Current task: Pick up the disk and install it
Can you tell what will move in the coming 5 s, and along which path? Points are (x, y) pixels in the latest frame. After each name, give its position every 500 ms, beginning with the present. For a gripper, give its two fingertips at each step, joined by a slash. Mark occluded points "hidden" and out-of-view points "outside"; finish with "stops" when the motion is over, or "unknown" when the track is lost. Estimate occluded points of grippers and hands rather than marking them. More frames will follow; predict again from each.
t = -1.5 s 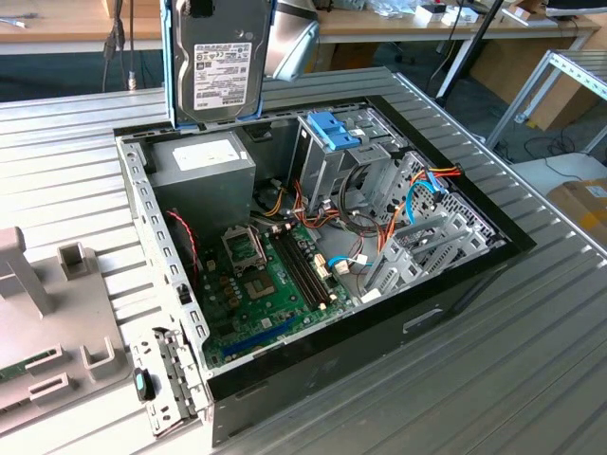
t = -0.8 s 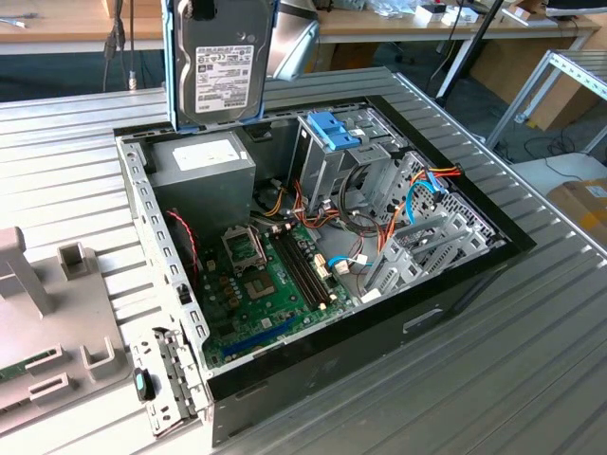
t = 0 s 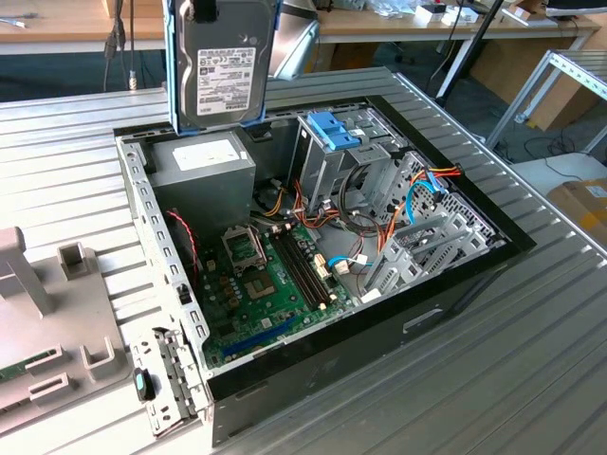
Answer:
hard disk in blue caddy: (223, 59) (224, 60) (225, 61) (228, 65) (233, 72) (239, 81) (243, 84) (244, 86) (245, 87) stops
gripper: (195, 8)/(205, 22) (195, 9)/(206, 23) (197, 10)/(208, 25) (200, 15)/(212, 30) (206, 22)/(217, 37) (211, 30)/(224, 45) (213, 32)/(226, 48) (215, 33)/(227, 50) stops

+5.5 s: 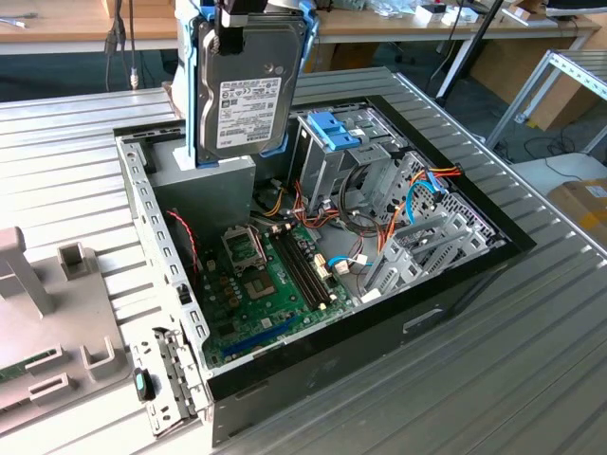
hard disk in blue caddy: (249, 91) (251, 94) (253, 97) (256, 102) (260, 107) (262, 110) (264, 112) (266, 115) (268, 118) (271, 121) (273, 124)
gripper: (218, 38)/(231, 54) (221, 41)/(234, 58) (224, 45)/(237, 62) (228, 51)/(242, 69) (231, 55)/(245, 73) (233, 58)/(247, 76) (235, 60)/(249, 78) (236, 62)/(251, 80) (238, 64)/(252, 83) (240, 67)/(255, 86) (243, 70)/(258, 90)

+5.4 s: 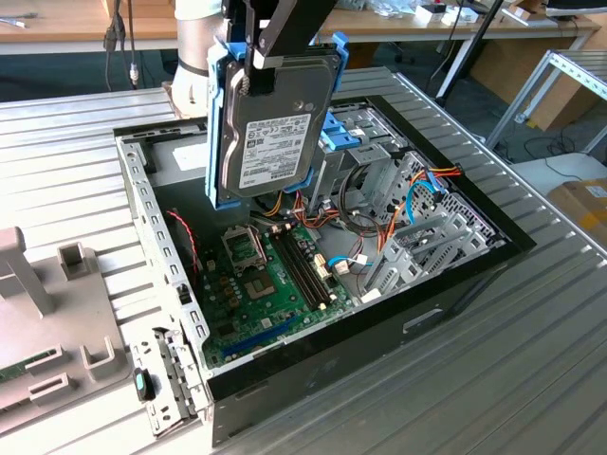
hard disk in blue caddy: (275, 127) (278, 131) (281, 134) (284, 137) (296, 136) (308, 135) (316, 135) (318, 134) stops
gripper: (246, 74)/(261, 94) (247, 76)/(263, 96) (250, 80)/(266, 101) (254, 85)/(270, 106) (268, 86)/(284, 106) (285, 84)/(301, 104) (291, 84)/(308, 103) (293, 83)/(310, 103) (293, 83)/(310, 103) stops

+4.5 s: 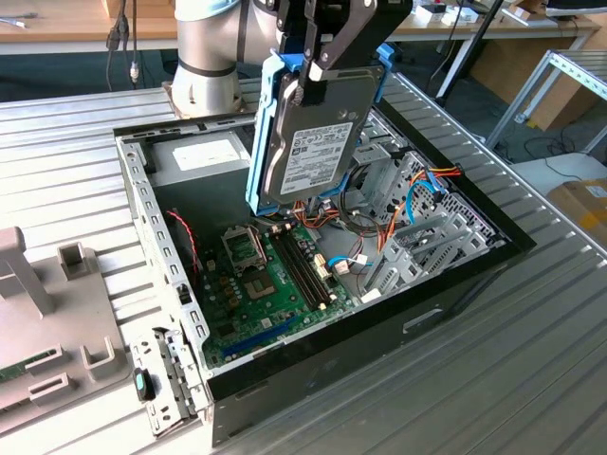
hard disk in blue caddy: (319, 134) (321, 136) (323, 139) (325, 141) (326, 142) (327, 143) (332, 145) (343, 145) (351, 147) (354, 150) (360, 150)
gripper: (294, 83)/(311, 103) (297, 86)/(314, 106) (300, 91)/(318, 111) (301, 91)/(318, 111) (301, 91)/(318, 111) (303, 94)/(321, 114) (310, 94)/(328, 115) (326, 92)/(344, 112) (332, 99)/(350, 119) stops

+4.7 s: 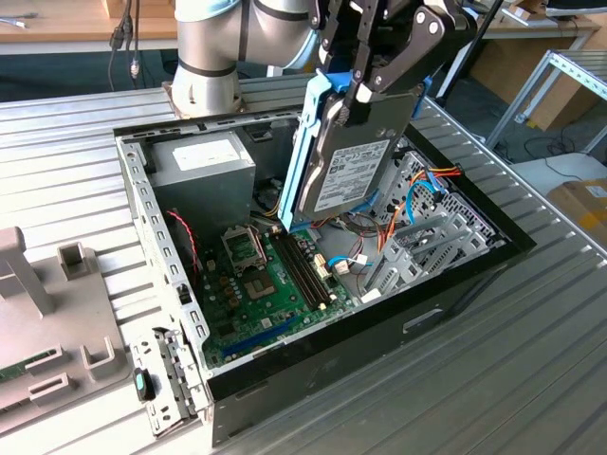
hard disk in blue caddy: (355, 151) (364, 149) (374, 147) (388, 147) (403, 152) (410, 160) (422, 163) (443, 159) (455, 157) (466, 157) (469, 161)
gripper: (334, 101)/(353, 122) (337, 101)/(356, 121) (350, 99)/(370, 119) (374, 95)/(394, 114) (392, 106)/(413, 127) (403, 117)/(424, 138) (408, 116)/(429, 137) (431, 112)/(453, 132) (462, 107)/(484, 126) (465, 112)/(486, 130) (475, 114)/(495, 132)

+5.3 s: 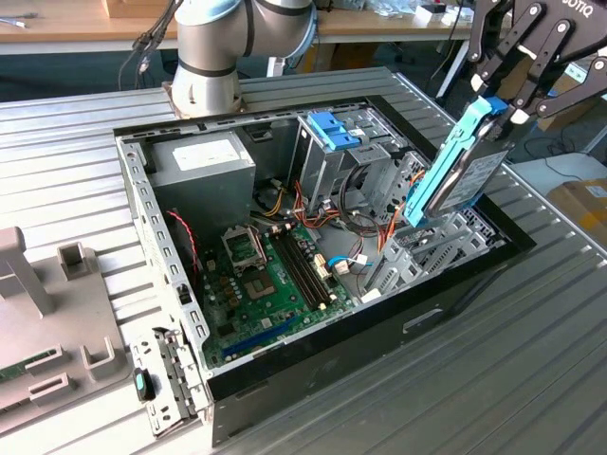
hard disk in blue caddy: (472, 162) (472, 165) (472, 168) (471, 170) (469, 175) (467, 179) (465, 182) (463, 185) (461, 188) stops
gripper: (475, 118)/(495, 136) (475, 120)/(495, 138) (475, 122)/(495, 140) (473, 125)/(494, 143) (470, 130)/(491, 147) (469, 133)/(489, 150) (466, 139)/(486, 157) (465, 143)/(484, 160) (463, 144)/(481, 162) (460, 148)/(479, 165) (459, 151)/(477, 168)

